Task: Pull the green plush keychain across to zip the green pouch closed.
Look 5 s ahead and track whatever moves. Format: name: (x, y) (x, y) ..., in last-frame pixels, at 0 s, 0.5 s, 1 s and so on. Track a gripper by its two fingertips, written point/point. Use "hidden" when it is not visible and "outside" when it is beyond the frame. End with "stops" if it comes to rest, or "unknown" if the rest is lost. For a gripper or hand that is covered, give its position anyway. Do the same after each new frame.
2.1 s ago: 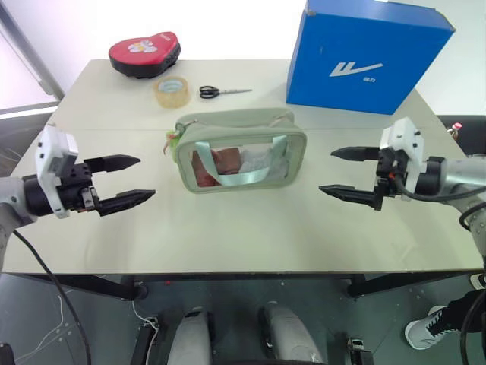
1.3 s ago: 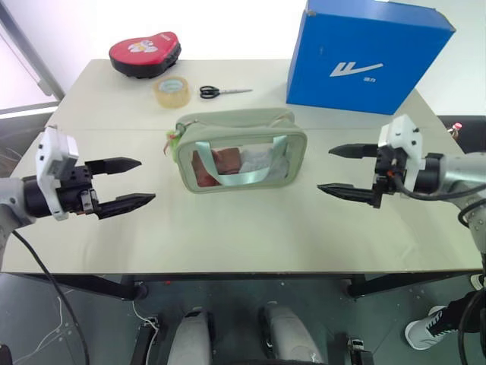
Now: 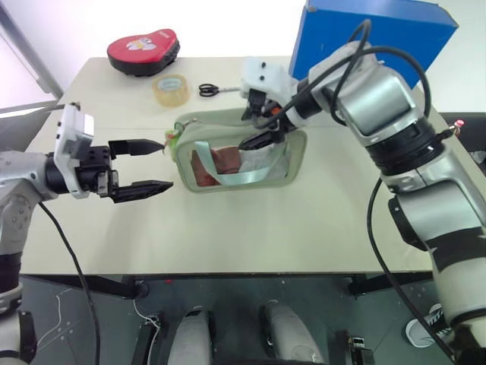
green zippered pouch with clear window: (240, 150) (242, 155) (244, 161) (246, 167) (246, 177) (246, 190) (251, 194) stops
green plush keychain: (174, 142) (177, 142) (180, 143) (184, 143) (181, 154) (176, 167) (177, 174) (180, 177) stops
right gripper: (241, 119)/(238, 148) (245, 128)/(241, 144) (250, 129)/(245, 143) (254, 130)/(249, 141) (254, 150)/(250, 161) (252, 177)/(249, 188) (257, 181)/(254, 191) (261, 174)/(263, 201) (278, 173)/(281, 206) (306, 175)/(305, 202) (314, 181)/(310, 192)

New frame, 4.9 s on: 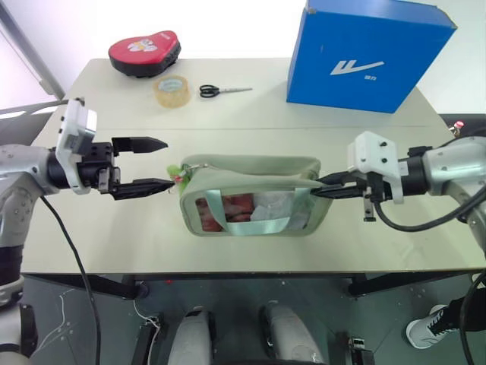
green plush keychain: (178, 178) (178, 178) (177, 175) (173, 168) (169, 161) (200, 163) (218, 151) (218, 151) (219, 151) (221, 153) (219, 169)
left gripper: (169, 145)/(175, 182) (161, 166)/(166, 198) (162, 170)/(166, 192) (162, 161)/(164, 175) (162, 153)/(163, 157) (197, 156)/(197, 160) (204, 159)/(204, 187) (171, 159)/(169, 195) (184, 186)/(184, 217) (194, 195)/(199, 203) (193, 197)/(198, 205)
right gripper: (314, 181)/(310, 192) (313, 181)/(309, 192) (313, 181)/(308, 192) (312, 181)/(308, 192) (312, 180)/(308, 192) (311, 179)/(307, 191) (311, 179)/(307, 190) (311, 178)/(306, 189) (311, 178)/(306, 190) (311, 178)/(307, 195) (305, 169)/(305, 207)

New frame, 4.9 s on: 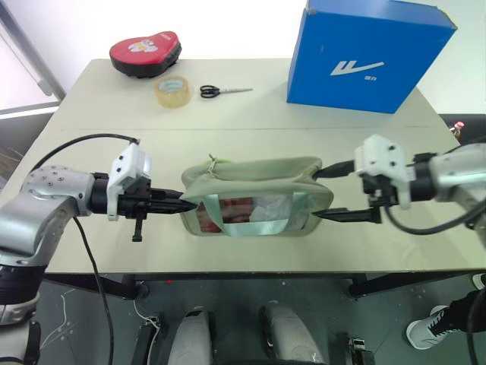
green plush keychain: (219, 169) hidden hidden (221, 176) (219, 174) (219, 163) (232, 137) (270, 134) (309, 136) (342, 157) (354, 186)
left gripper: (193, 197)/(197, 205) (194, 197)/(199, 205) (195, 197)/(200, 205) (195, 198)/(200, 206) (194, 198)/(199, 207) (192, 198)/(198, 206) (191, 193)/(196, 201) (192, 188)/(196, 195) stops
right gripper: (312, 176)/(311, 214) (277, 141)/(281, 179) (243, 122)/(256, 157) (229, 147)/(253, 174) (230, 166)/(238, 176) (233, 161)/(236, 168) (248, 134)/(250, 141) (285, 129)/(287, 135) (326, 135)/(327, 141) (359, 159)/(359, 165) (369, 191)/(369, 197)

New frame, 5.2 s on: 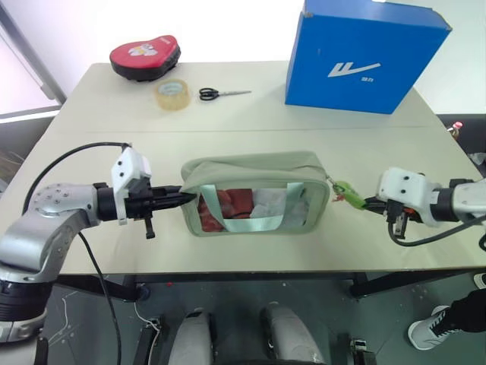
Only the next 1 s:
green plush keychain: (349, 195) (347, 207) (325, 211)
right gripper: (362, 202)/(361, 207) (359, 207)/(357, 218) (333, 182)/(327, 219)

